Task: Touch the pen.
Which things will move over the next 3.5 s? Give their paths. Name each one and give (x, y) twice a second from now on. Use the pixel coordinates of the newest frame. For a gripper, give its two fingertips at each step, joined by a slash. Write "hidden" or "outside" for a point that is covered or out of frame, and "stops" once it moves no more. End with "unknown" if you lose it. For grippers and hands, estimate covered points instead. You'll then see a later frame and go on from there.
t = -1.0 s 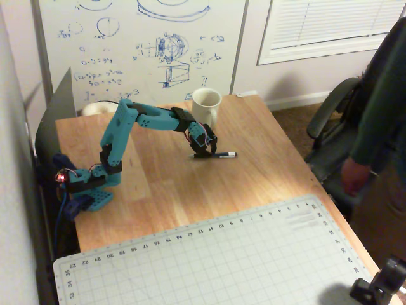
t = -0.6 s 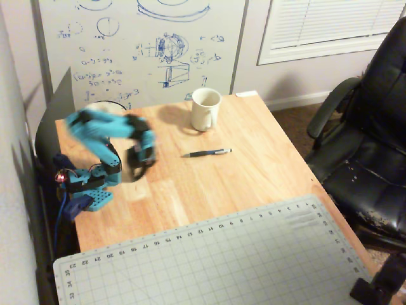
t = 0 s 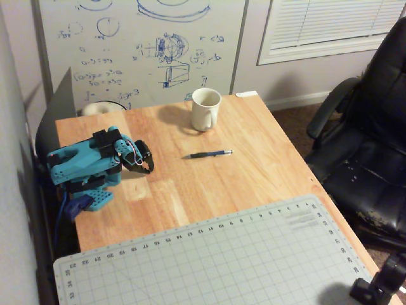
robot gripper: (149, 173)/(152, 171) (149, 173)/(152, 171) (150, 173)/(152, 170) (167, 164)/(170, 161) (185, 155)/(187, 152) (196, 151)/(198, 149) (197, 154)/(199, 151) (197, 155)/(200, 152)

